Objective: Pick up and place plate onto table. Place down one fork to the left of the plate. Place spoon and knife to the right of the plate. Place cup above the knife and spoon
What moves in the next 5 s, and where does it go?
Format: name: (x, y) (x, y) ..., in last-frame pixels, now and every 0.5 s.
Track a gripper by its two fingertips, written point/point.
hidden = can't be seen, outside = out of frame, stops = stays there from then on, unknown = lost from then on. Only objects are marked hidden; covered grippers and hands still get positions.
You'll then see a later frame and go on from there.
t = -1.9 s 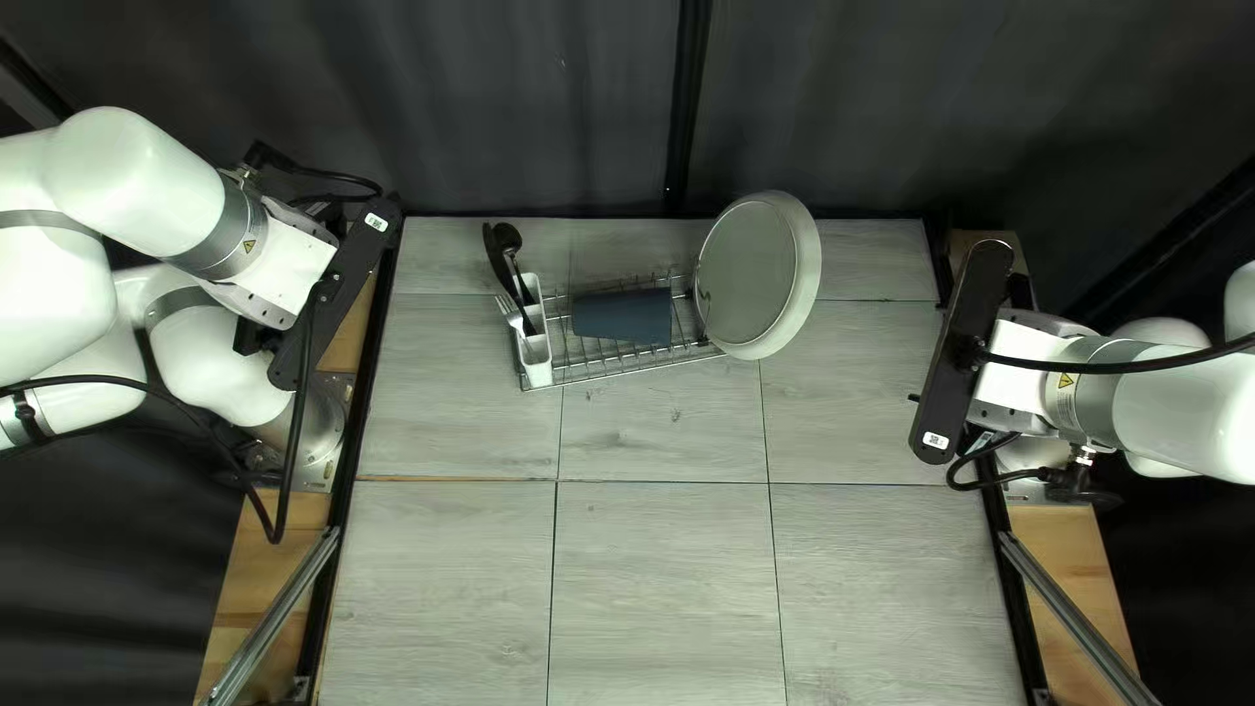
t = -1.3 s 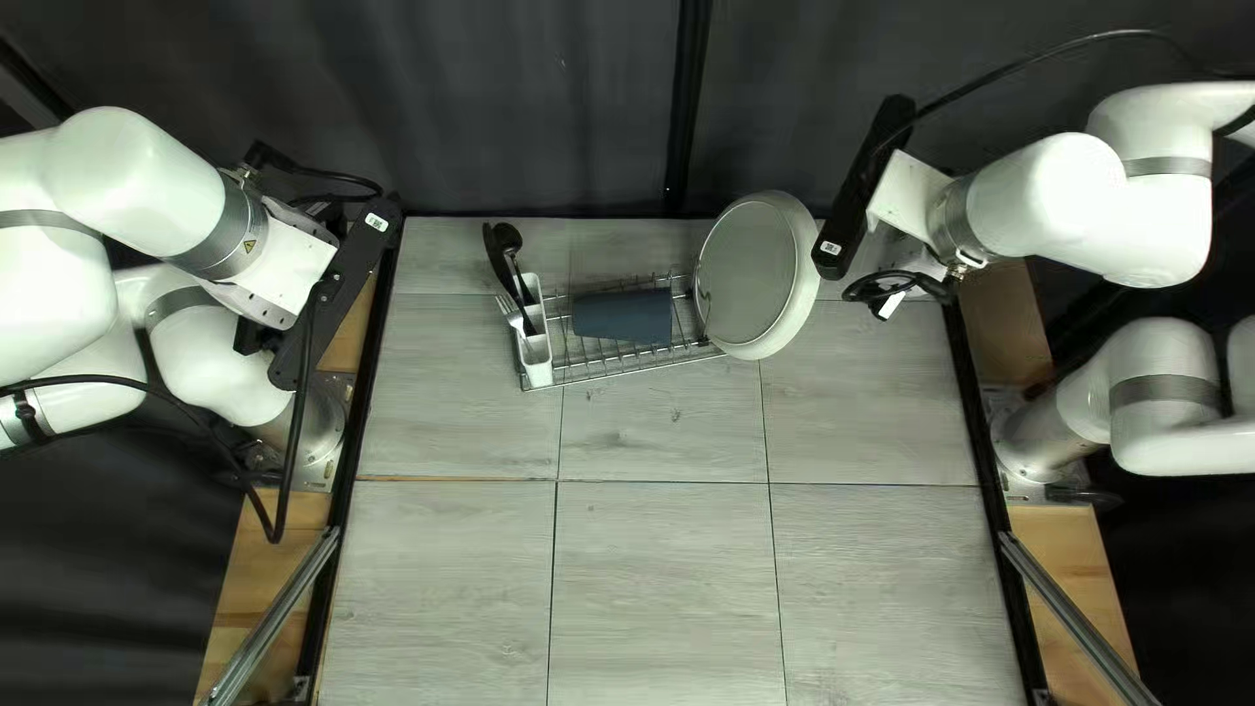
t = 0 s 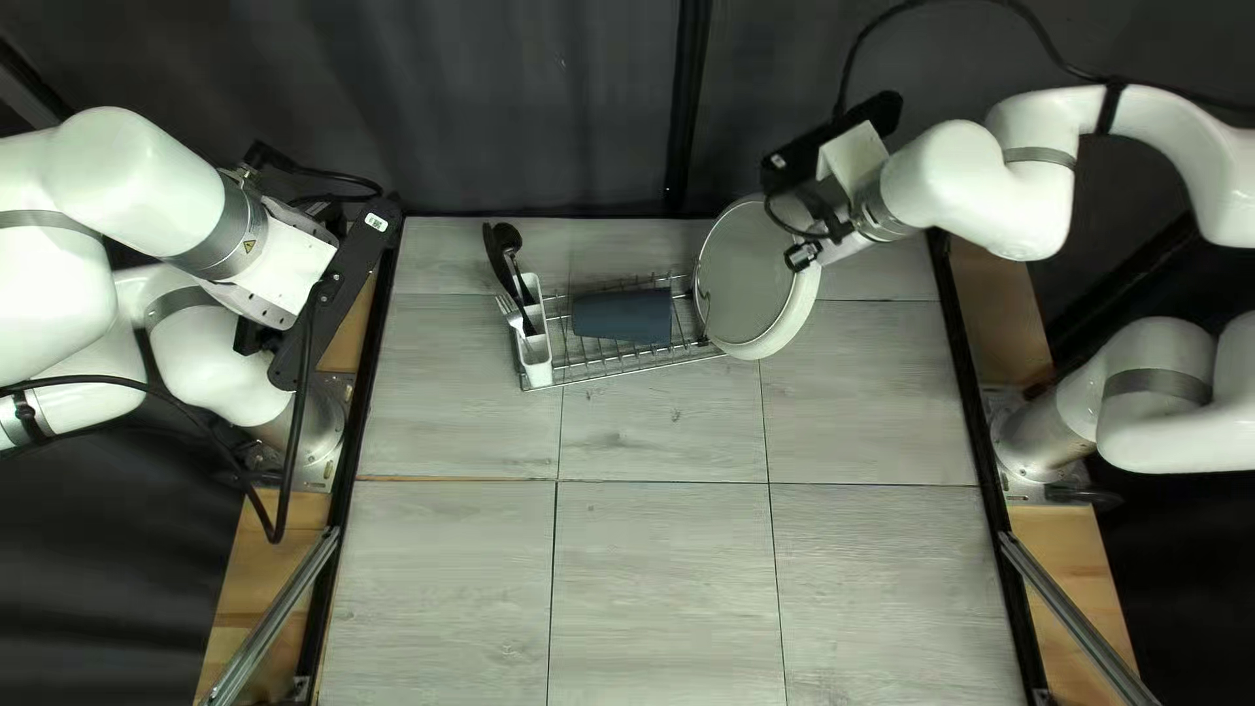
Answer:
cream plate: (757, 275) (757, 275) (757, 275) (757, 275) (757, 275) (749, 275) (737, 275) (722, 275) stops
robot's right gripper: (792, 255)/(849, 224) (783, 257)/(842, 239) (760, 261)/(819, 244) (751, 260)/(810, 239) (776, 246)/(834, 233) (752, 255)/(809, 241) (719, 263)/(776, 242) (694, 275)/(751, 250) (692, 276)/(748, 247) (729, 248)/(783, 211) (788, 234)/(827, 182)

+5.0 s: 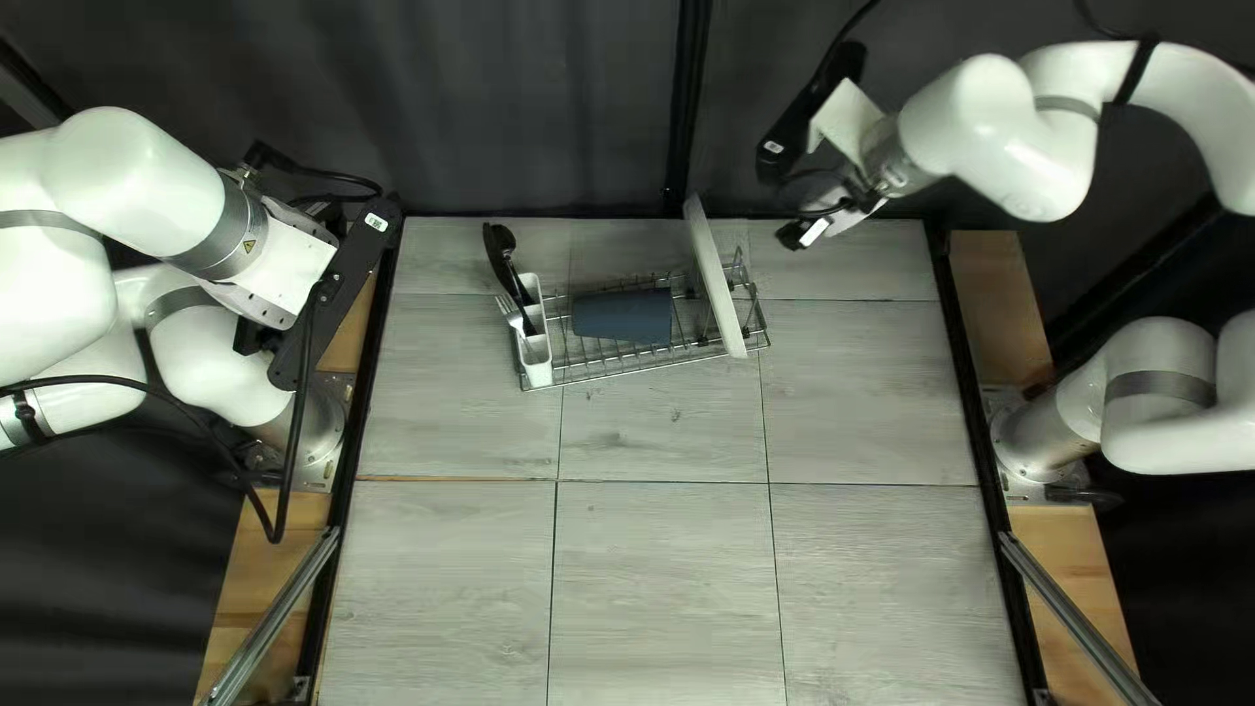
cream plate: (716, 277) (716, 277) (716, 277) (716, 277) (716, 277) (716, 277) (716, 271) (717, 261) (721, 255) (742, 308) (755, 374)
robot's right gripper: (789, 234)/(827, 181) (802, 233)/(835, 180) (752, 232)/(779, 187) (723, 249)/(760, 225) (719, 258)/(758, 245) (702, 263)/(738, 253) (697, 262)/(722, 254) (704, 260)/(704, 260) (731, 264)/(731, 264) (778, 379)/(778, 379) (804, 447)/(804, 447)

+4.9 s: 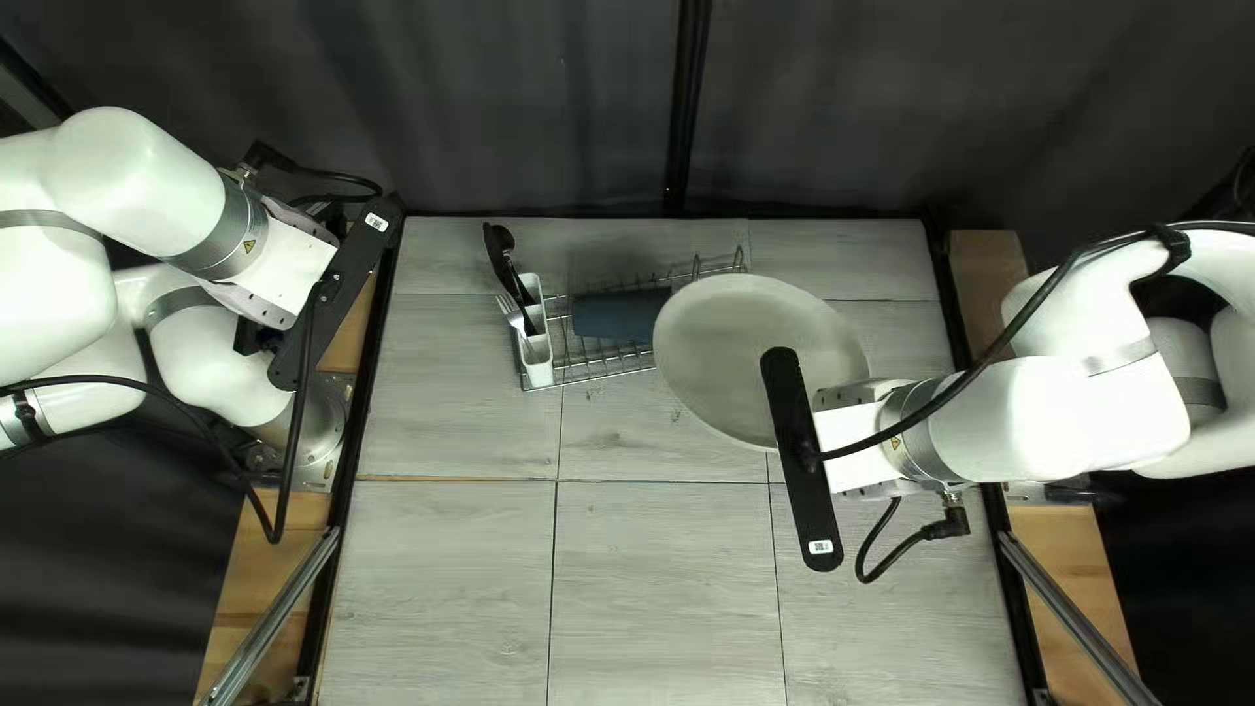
cream plate: (761, 363) (723, 431) (684, 514) (671, 552) (661, 568) stops
robot's right gripper: (804, 447)/(804, 447) (779, 519)/(779, 519) (748, 599)/(748, 599) (734, 631)/(734, 631) (742, 666)/(717, 635) (758, 661)/(718, 605) (740, 539)/(705, 471) (742, 394)/(725, 326) (801, 347)/(787, 284) (834, 334)/(820, 271) (834, 334)/(820, 271)

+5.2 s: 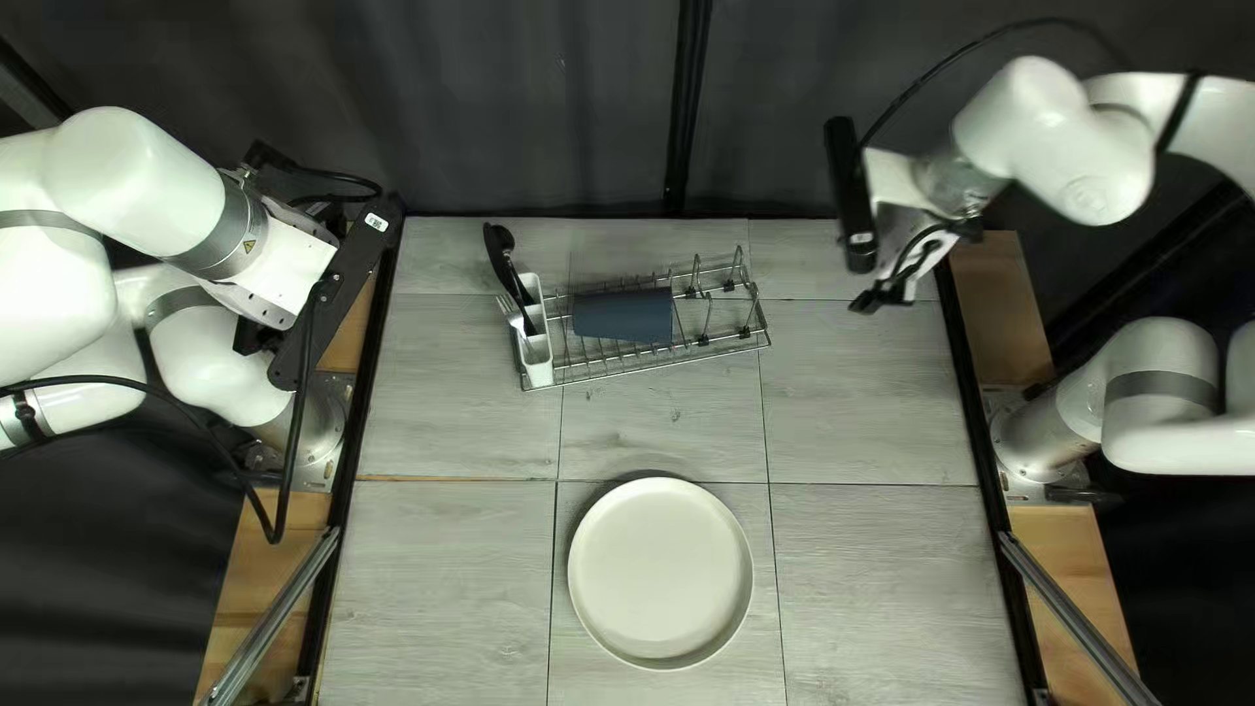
silver fork: (522, 333) (522, 333) (522, 333) (522, 333) (522, 333) (522, 333) (522, 333) (522, 336) (517, 335) (511, 331) (494, 337)
robot's left gripper: (347, 262)/(302, 335) (347, 262)/(302, 335) (401, 248)/(362, 320) (419, 259)/(382, 330) (468, 291)/(448, 357) (494, 287)/(486, 351) (497, 281)/(499, 340) (501, 282)/(505, 338) (503, 314)/(503, 314) (495, 304)/(495, 304) (474, 301)/(474, 301)

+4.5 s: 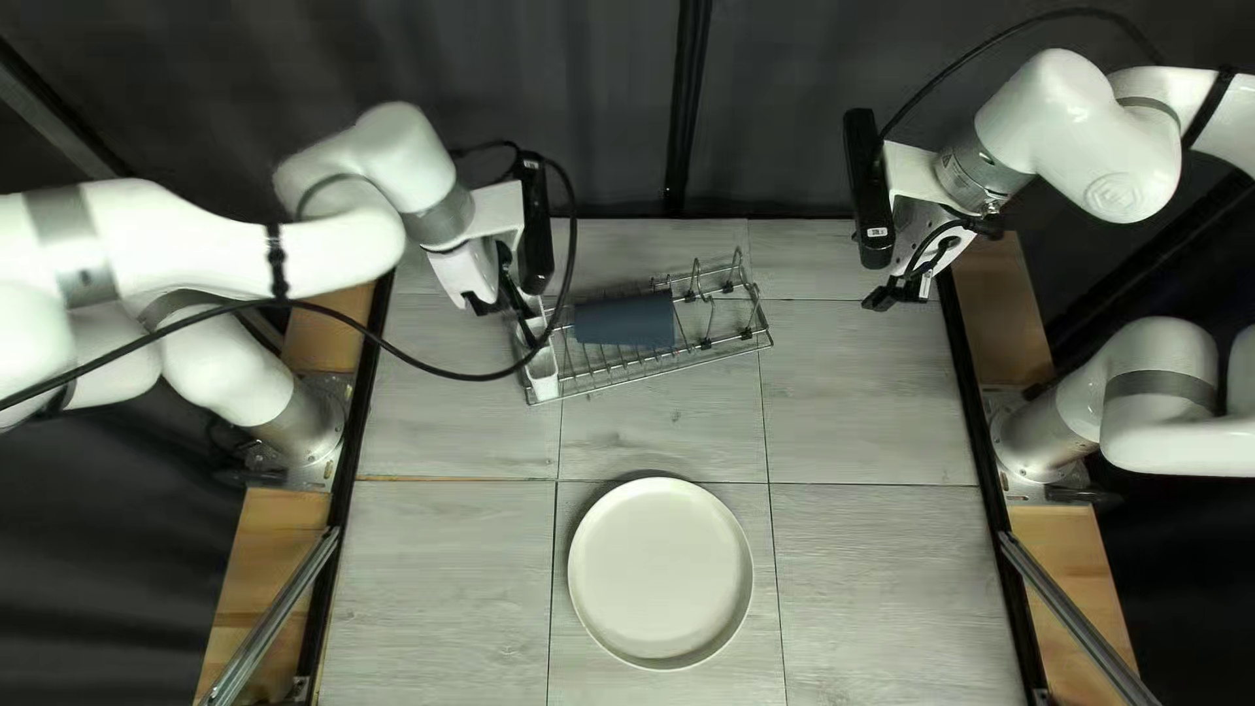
silver fork: (512, 331) (494, 334) (498, 402) (499, 476) (502, 543) (509, 561) stops
robot's left gripper: (496, 306)/(496, 306) (474, 297)/(474, 297) (474, 331)/(474, 331) (486, 426)/(486, 426) (501, 492)/(501, 492) (509, 507)/(509, 507) (508, 504)/(508, 504) (511, 506)/(511, 506) (513, 478)/(500, 512) (517, 457)/(499, 504) (493, 389)/(484, 448)

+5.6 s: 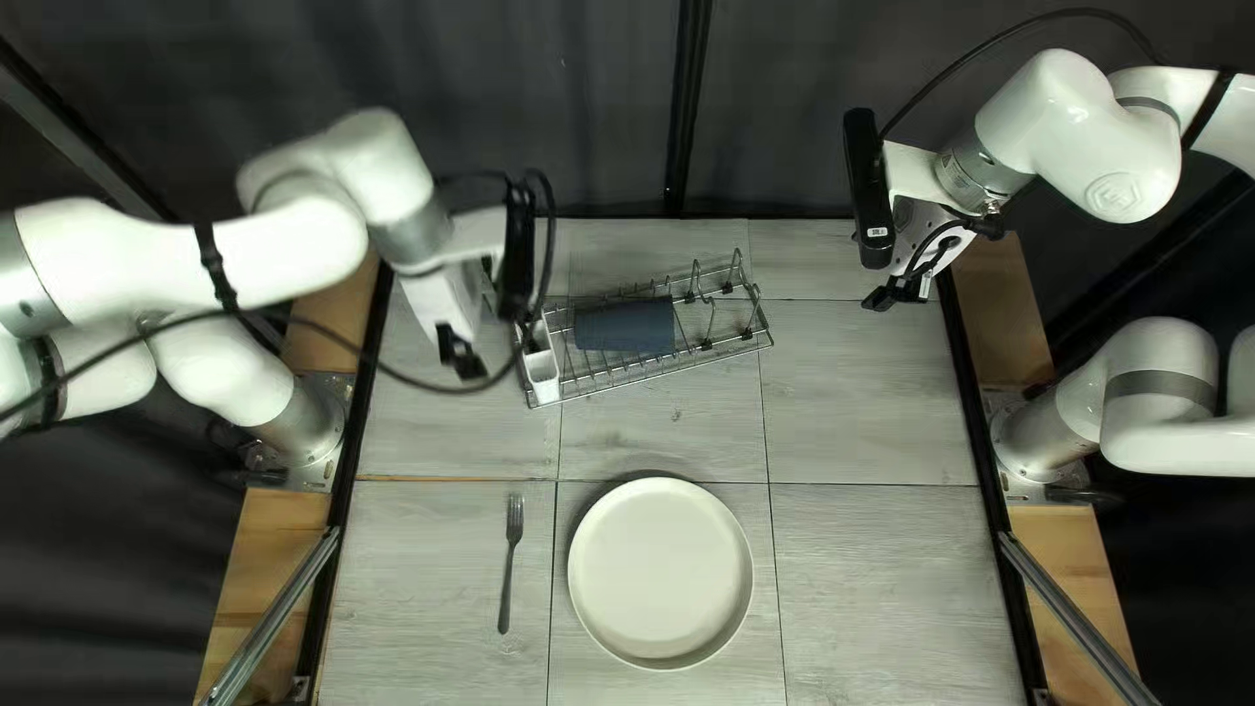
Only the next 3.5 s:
black knife: (516, 312) (516, 312) (516, 312) (516, 312) (521, 321) (526, 329) (539, 364) (553, 396)
black spoon: (512, 290) (512, 290) (512, 290) (512, 290) (515, 305) (519, 324) stops
robot's left gripper: (480, 315)/(474, 372) (482, 237)/(476, 289) (481, 229)/(478, 277) (491, 276)/(491, 276) (499, 284)/(499, 284) (506, 278)/(506, 278) (506, 281)/(506, 281) (532, 332)/(532, 332)

